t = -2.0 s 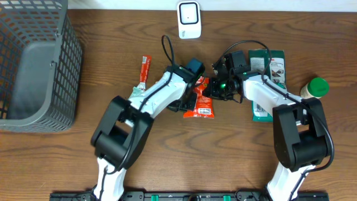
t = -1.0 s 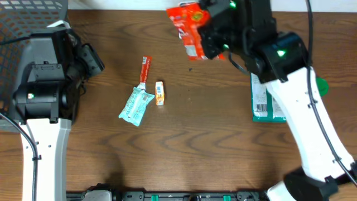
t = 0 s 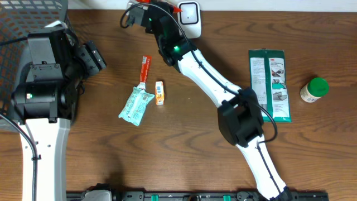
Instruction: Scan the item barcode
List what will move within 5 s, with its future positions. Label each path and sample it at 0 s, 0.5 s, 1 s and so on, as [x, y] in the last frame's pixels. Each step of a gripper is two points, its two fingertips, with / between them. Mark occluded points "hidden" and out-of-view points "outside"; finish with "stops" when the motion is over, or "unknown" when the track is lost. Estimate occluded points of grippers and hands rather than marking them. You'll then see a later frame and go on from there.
red snack bag: [159, 7] [196, 9] [194, 21] [183, 56] [183, 56] [183, 56] [183, 51] [183, 26] [197, 9] [227, 19] [262, 51]
robot's right gripper: [155, 2]/[155, 2] outside [175, 2]/[175, 2] [176, 4]/[176, 4] [183, 29]/[194, 27] [174, 53]/[195, 55] [183, 60]/[192, 62] [183, 21]/[189, 22] [193, 15]/[198, 17] [218, 20]/[220, 20] [272, 61]/[274, 62]

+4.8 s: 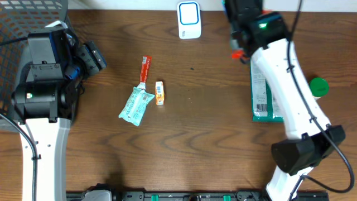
red snack bag: [250, 34] [275, 71] [283, 78] [289, 83] stops
small orange packet: [160, 93] [160, 93] [160, 93] [160, 93] hidden [179, 91] [182, 90] [185, 89] [187, 88] stops
robot's right gripper: [254, 39]/[256, 39] [272, 74]/[287, 74] [239, 52]/[267, 51] [165, 78]/[185, 74] [140, 89]/[145, 87] [161, 93]/[165, 92] [178, 75]/[190, 72] [167, 90]/[179, 86] [173, 93]/[183, 89] [179, 91]/[187, 86] [183, 90]/[190, 86]

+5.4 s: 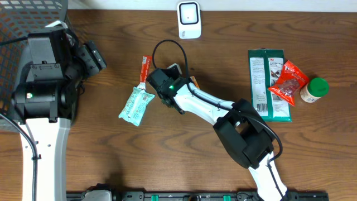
small orange packet: [190, 87] hidden [192, 16] [191, 8] [195, 12] [200, 19] [215, 33] [263, 64] [271, 71] [275, 77] hidden
robot's right gripper: [187, 89]/[190, 87] [186, 75]/[186, 75] [194, 21]/[194, 21] [193, 1]/[193, 1] [185, 8]/[185, 8] [187, 13]/[187, 13] [222, 25]/[222, 25] [260, 56]/[260, 56] [272, 71]/[272, 71] [265, 73]/[279, 74] [272, 71]/[273, 71]

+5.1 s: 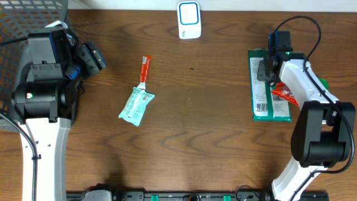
light teal wipes pack: [137, 106] [137, 106] [137, 106] [137, 106] [137, 106] [139, 106] [178, 102] stops
robot's right gripper: [270, 75]/[271, 75] [259, 64]/[273, 66] [195, 62]/[217, 66] [119, 109]/[137, 103] [112, 112]/[127, 103] [134, 117]/[142, 112] [177, 107]/[192, 99] [177, 86]/[183, 84] [164, 118]/[166, 117] [167, 102]/[177, 97] [189, 95]/[201, 88]

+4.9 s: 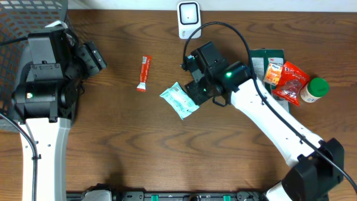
light teal wipes pack: [179, 101] [179, 101] [179, 101] [179, 101] [179, 101] [178, 100] [176, 88] [171, 99] [176, 97] stops
robot's right gripper: [189, 94]/[200, 87] [186, 106]/[197, 98] [167, 113]/[178, 103] [173, 109]/[182, 101] [174, 110]/[181, 104] [179, 106]/[179, 106] [174, 92]/[174, 92] [174, 100]/[174, 100] [184, 95]/[188, 96] [191, 91]/[198, 91] [177, 96]/[189, 96]

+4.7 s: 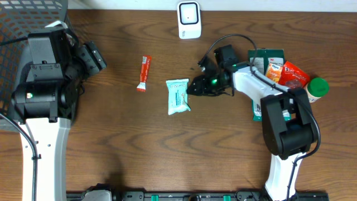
light teal wipes pack: [178, 97] [178, 97] [176, 97] [180, 65] [184, 32] [188, 20] [192, 16] [195, 19] [220, 27] [264, 46] [288, 78]
robot's right gripper: [188, 91]/[196, 92] [173, 96]/[186, 95] [176, 95]/[176, 95] [189, 73]/[190, 73] [185, 28]/[185, 28] [188, 12]/[189, 12] [193, 14]/[193, 14] [193, 16]/[193, 16] [226, 15]/[226, 15] [277, 55]/[278, 55] [293, 74]/[294, 74]

